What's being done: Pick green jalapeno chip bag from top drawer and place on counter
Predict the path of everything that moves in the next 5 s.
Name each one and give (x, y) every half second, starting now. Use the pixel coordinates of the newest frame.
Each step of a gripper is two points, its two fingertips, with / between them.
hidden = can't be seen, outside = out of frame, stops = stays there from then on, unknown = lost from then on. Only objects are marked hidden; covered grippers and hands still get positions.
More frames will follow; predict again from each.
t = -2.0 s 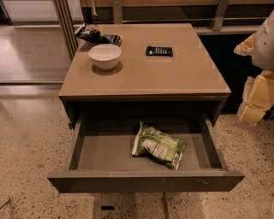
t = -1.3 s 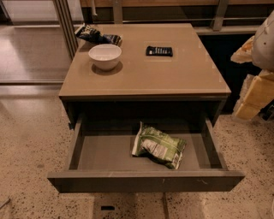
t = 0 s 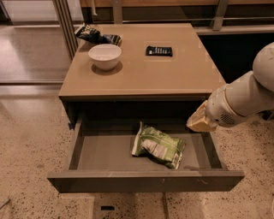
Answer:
green jalapeno chip bag: (158, 146) (158, 146) (158, 146) (158, 146) (158, 146) (158, 146) (158, 146) (155, 146) (153, 147) (153, 148) (157, 142)
robot gripper: (188, 121)/(187, 125) (187, 123)/(186, 127) (185, 127)/(184, 131) (176, 133)/(175, 137) (167, 140)/(167, 144) (164, 135)/(159, 158) (161, 132)/(154, 165) (158, 135)/(153, 162) (154, 140)/(152, 154) (155, 141)/(153, 151) (158, 135)/(157, 143)

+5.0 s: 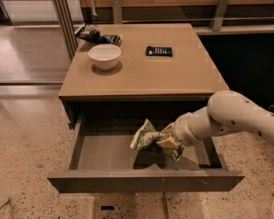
green jalapeno chip bag: (157, 142) (158, 117) (158, 108) (155, 102) (149, 82) (148, 65) (150, 57) (152, 61) (153, 62) stops
robot gripper: (158, 135)/(157, 143) (161, 109)/(158, 118) (161, 100)/(158, 110) (159, 93)/(156, 103) (152, 72)/(149, 84) (151, 57)/(148, 68) (154, 50)/(151, 60) (156, 54)/(153, 63) (157, 56)/(153, 64) stops

